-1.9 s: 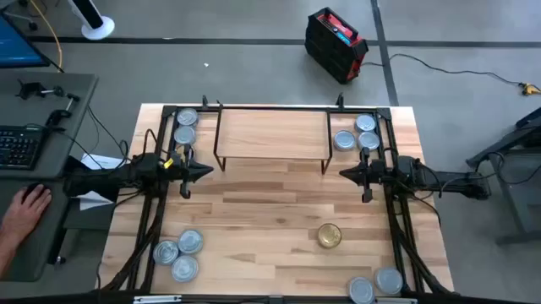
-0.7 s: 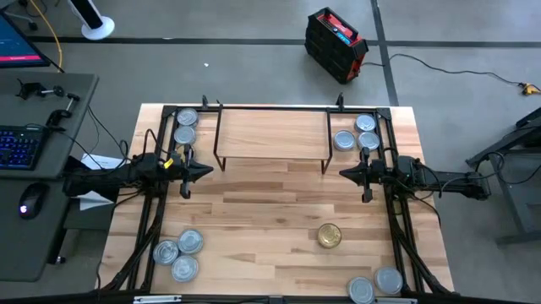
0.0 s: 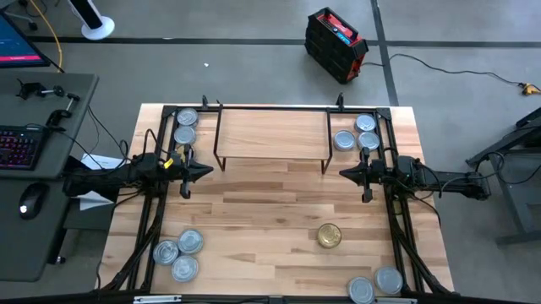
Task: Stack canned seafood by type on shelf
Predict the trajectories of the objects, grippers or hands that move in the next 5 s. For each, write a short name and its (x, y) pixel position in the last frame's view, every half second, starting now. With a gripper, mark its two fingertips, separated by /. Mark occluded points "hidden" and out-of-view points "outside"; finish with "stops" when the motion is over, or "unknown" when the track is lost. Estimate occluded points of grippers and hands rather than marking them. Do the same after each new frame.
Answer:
robot's right gripper: (339, 173)/(339, 173) (339, 173)/(339, 173) (339, 173)/(339, 173) (339, 173)/(339, 173) (339, 173)/(339, 173) (339, 173)/(339, 173) (339, 173)/(339, 173) (339, 173)/(339, 173) (339, 172)/(339, 172) (383, 126)/(383, 126) (330, 189)/(330, 189)

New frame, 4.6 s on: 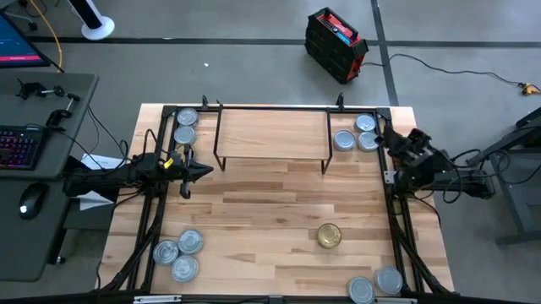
gold can with pull tab: (329, 236) hidden hidden (329, 236) (329, 236) hidden (293, 228) (274, 217) (269, 217) (265, 217) (262, 216)
robot's left gripper: (214, 169)/(214, 169) (214, 169)/(214, 169) (214, 169)/(214, 169) (210, 163)/(210, 164) (209, 178)/(209, 178) (241, 181)/(241, 181) (245, 196)/(245, 197) (242, 209)/(242, 209) (254, 214)/(254, 214) (258, 214)/(258, 214) (254, 216)/(254, 216)
robot's right gripper: (384, 127)/(384, 127) (331, 214)/(331, 214) (338, 257)/(338, 257) (330, 233)/(330, 233) (330, 232)/(330, 232) (332, 235)/(332, 235) (306, 228)/(306, 228) (271, 212)/(271, 212) (291, 217)/(291, 217) (282, 218)/(282, 218) (271, 216)/(271, 216)

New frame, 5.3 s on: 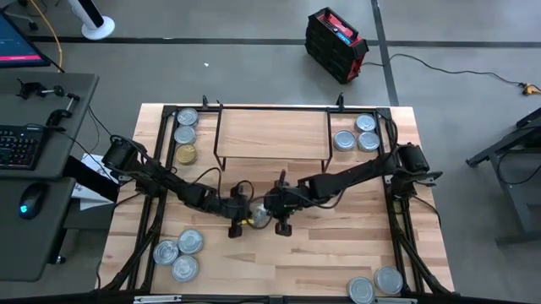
gold can with pull tab: (260, 215) (260, 214) (260, 214) (262, 210) hidden hidden (307, 123) stops
robot's left gripper: (254, 216)/(254, 216) (236, 213)/(236, 213) (227, 220)/(227, 220) (227, 222)/(227, 222) (236, 207)/(236, 207) (227, 161)/(227, 161) (225, 144)/(225, 144) stops
robot's right gripper: (268, 215)/(268, 215) (268, 214)/(268, 214) (259, 210)/(255, 201) (270, 214)/(261, 201) (267, 206)/(264, 201) (293, 180)/(293, 172) (311, 129)/(313, 123) (312, 123)/(313, 115) (313, 132)/(315, 120) (286, 121)/(289, 114) (287, 116)/(287, 116)

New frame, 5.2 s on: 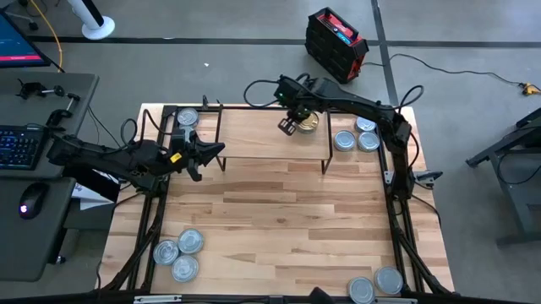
robot's left gripper: (225, 144)/(225, 144) (226, 146)/(226, 146) (230, 163)/(230, 163) (230, 176)/(230, 176) (198, 191)/(198, 191) (184, 164)/(184, 164) (184, 152)/(184, 152) (184, 154)/(184, 154) (188, 162)/(188, 162) (198, 181)/(198, 181) (227, 213)/(227, 213)
robot's right gripper: (294, 118)/(294, 118) (302, 115)/(302, 115) (289, 174)/(289, 174) (304, 235)/(304, 235) (318, 219)/(318, 219) (321, 212)/(321, 212) (311, 221)/(311, 221) stops

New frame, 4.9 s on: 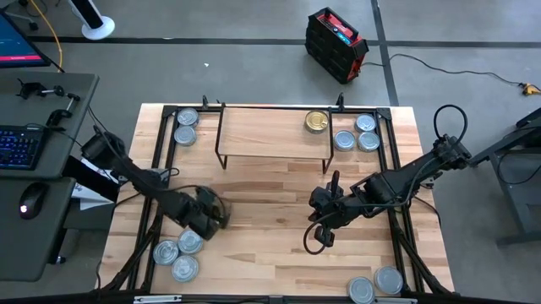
gold can: hidden hidden (231, 215) (231, 215) (249, 218) (266, 219) (269, 219) (265, 219) (260, 221) (254, 223) (249, 222)
robot's left gripper: (221, 212)/(221, 212) (269, 216)/(269, 216) (217, 202)/(217, 202) (218, 204)/(218, 204) (235, 222)/(235, 222) (267, 220)/(267, 220) (256, 223)/(256, 223) (262, 215)/(262, 215) (255, 216)/(255, 216) (253, 215)/(253, 215) (245, 214)/(245, 214)
robot's right gripper: (309, 219)/(309, 219) (310, 224)/(310, 224) (309, 221)/(309, 221) (307, 220)/(307, 220) (309, 224)/(309, 224) (309, 224)/(309, 224) (299, 227)/(299, 227) (283, 217)/(283, 217) (276, 219)/(276, 219) (260, 222)/(260, 222) (257, 218)/(257, 218)

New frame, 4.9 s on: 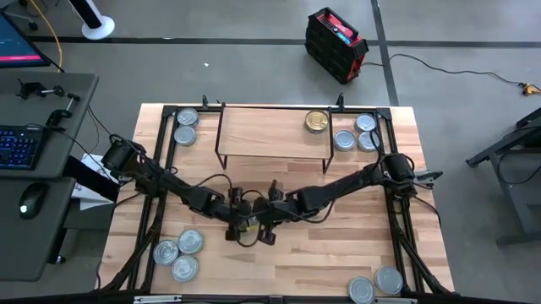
gold can: (249, 222) (249, 221) (250, 217) hidden (249, 209) hidden hidden hidden hidden hidden hidden
robot's left gripper: (248, 217)/(248, 217) (233, 204)/(233, 204) (224, 224)/(224, 224) (227, 221)/(227, 221) (217, 202)/(217, 202) (203, 162)/(203, 162) (211, 157)/(211, 157) stops
robot's right gripper: (256, 219)/(256, 219) (251, 212)/(251, 212) (259, 227)/(252, 212) (258, 223)/(249, 209) (254, 217)/(251, 211) (281, 187)/(281, 180) (321, 137)/(324, 131) (317, 120)/(318, 114) (316, 121)/(318, 112) (315, 131)/(317, 118) (316, 128)/(319, 114)

